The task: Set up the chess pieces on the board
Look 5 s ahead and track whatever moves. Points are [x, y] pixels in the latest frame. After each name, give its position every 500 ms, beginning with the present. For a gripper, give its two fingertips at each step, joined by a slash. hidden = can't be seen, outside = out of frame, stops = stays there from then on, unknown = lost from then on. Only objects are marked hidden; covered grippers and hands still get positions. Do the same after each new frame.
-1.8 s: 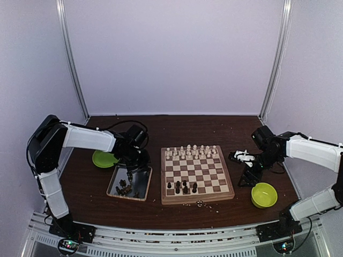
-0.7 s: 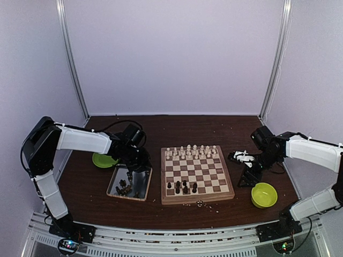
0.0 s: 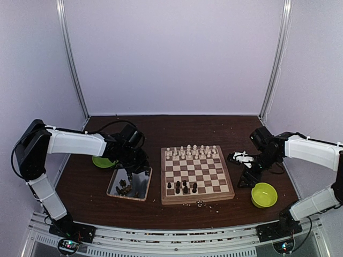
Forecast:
robot's left gripper: [145, 169]/[148, 166] [146, 175]/[149, 172] [146, 174]/[148, 171] [141, 160]/[147, 159] [144, 171]/[148, 168] [148, 172]/[152, 168] [148, 171]/[151, 169] [140, 177]/[141, 177] [140, 163]/[143, 161] [147, 161]/[152, 160] [146, 165]/[152, 165]

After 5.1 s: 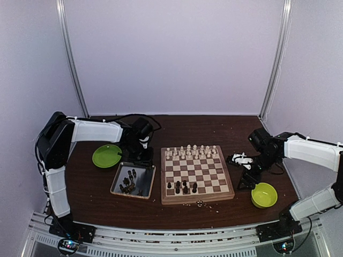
black pawn: [149, 168] [149, 168] [149, 168] [149, 168] [149, 168] hidden hidden hidden [177, 155] [185, 151] [188, 151]
robot's left gripper: [146, 166]/[152, 165] [147, 167]/[153, 167] [145, 168]/[150, 168] [144, 169]/[149, 170] [142, 171]/[147, 172] [142, 168]/[147, 170] [143, 171]/[146, 172] [140, 168]/[143, 169] [172, 157]/[174, 158] [182, 153]/[184, 154] [184, 153]/[186, 154]
robot's right gripper: [238, 189]/[243, 175] [238, 189]/[243, 175] [238, 189]/[242, 176] [237, 189]/[242, 176] [237, 189]/[242, 176] [237, 189]/[242, 176] [237, 189]/[242, 176] [234, 180]/[241, 163] [210, 141]/[216, 136] [189, 148]/[193, 146] [186, 151]/[189, 151]

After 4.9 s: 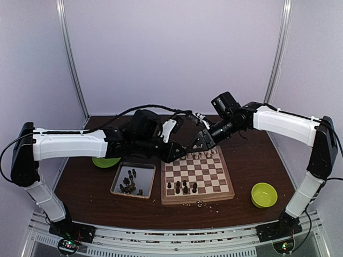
black pawn: [188, 151] [188, 151] [192, 152] [211, 162] [220, 177] [223, 183] stops
robot's left gripper: [184, 152]/[186, 153] [184, 154]/[187, 155] [181, 154]/[186, 156] [157, 160]/[165, 164] [155, 158]/[163, 162] [155, 159]/[163, 162] [155, 161]/[163, 164] [139, 163]/[147, 165] [117, 171]/[126, 174] [124, 168]/[131, 170] [129, 172]/[130, 173]
robot's right gripper: [186, 152]/[189, 151] [186, 150]/[187, 150] [190, 151]/[190, 151] [220, 164]/[221, 163] [224, 180]/[225, 179] [224, 181]/[224, 180] [222, 181]/[224, 177] [223, 169]/[226, 163] [227, 173]/[229, 167] stops

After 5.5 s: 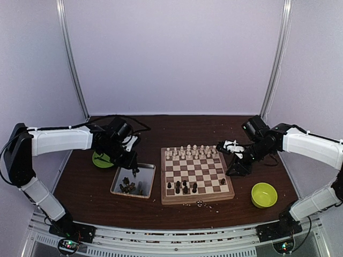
black chess piece: [137, 170] [169, 162] [204, 163] [206, 179] [204, 183] [202, 188] stops
robot's left gripper: [135, 167]/[136, 167] [172, 155]/[173, 156] [205, 160]/[206, 162] [207, 178]/[208, 180] [205, 183]/[205, 184] [203, 185]/[204, 187] [203, 187]/[203, 189] [200, 169]/[202, 176] [127, 161]/[133, 166] [122, 174]/[128, 178] [126, 177]/[129, 179]
robot's right gripper: [227, 174]/[229, 167] [228, 174]/[231, 166] [240, 163]/[244, 157] [241, 162]/[246, 156] [240, 163]/[245, 157] [240, 165]/[245, 159] [240, 166]/[245, 160] [239, 166]/[244, 160] [238, 167]/[242, 161] stops

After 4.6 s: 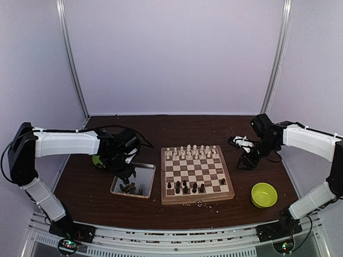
black bishop: [126, 181] [126, 181] [126, 181] [129, 184] [130, 185] [138, 183] [146, 176] [162, 162] [175, 163] [176, 169] [176, 172]
robot's left gripper: [123, 174]/[128, 177] [127, 178]/[129, 179] [128, 178]/[129, 178] [126, 176]/[129, 178] [128, 181]/[129, 182] [134, 180]/[135, 180] [143, 174]/[144, 175] [154, 153]/[155, 153] [176, 164]/[177, 165] [177, 168]/[178, 169] [171, 158]/[175, 161]
robot's right gripper: [237, 168]/[242, 162] [237, 169]/[241, 163] [237, 170]/[241, 163] [237, 170]/[241, 164] [237, 172]/[241, 165] [237, 172]/[241, 165] [237, 173]/[241, 166] [236, 173]/[241, 166] [236, 172]/[241, 165] [236, 171]/[241, 164] [223, 158]/[227, 148]

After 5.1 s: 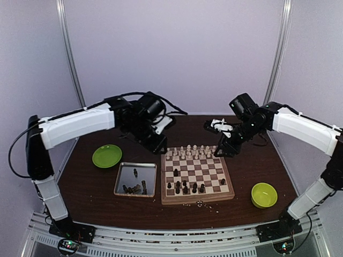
black bishop: [176, 172] [176, 172] [176, 172] [180, 170] [200, 170] [209, 178] [209, 186] stops
robot's left gripper: [160, 148]/[165, 152] [117, 144]/[127, 146] [117, 144]/[127, 146] [119, 147]/[128, 149] [122, 151]/[131, 153] [124, 152]/[132, 154] [125, 153]/[133, 155] [125, 155]/[134, 156] [129, 162]/[134, 164] [129, 174]/[135, 176] [133, 170]/[136, 172]
robot's right gripper: [215, 155]/[218, 145] [178, 168]/[182, 159] [176, 171]/[178, 166] [177, 171]/[178, 170] [205, 160]/[206, 158] [212, 180]/[212, 178] [209, 185]/[209, 183] [210, 188]/[210, 186] [212, 187]/[212, 180] [218, 185]/[219, 178] [224, 183]/[225, 177]

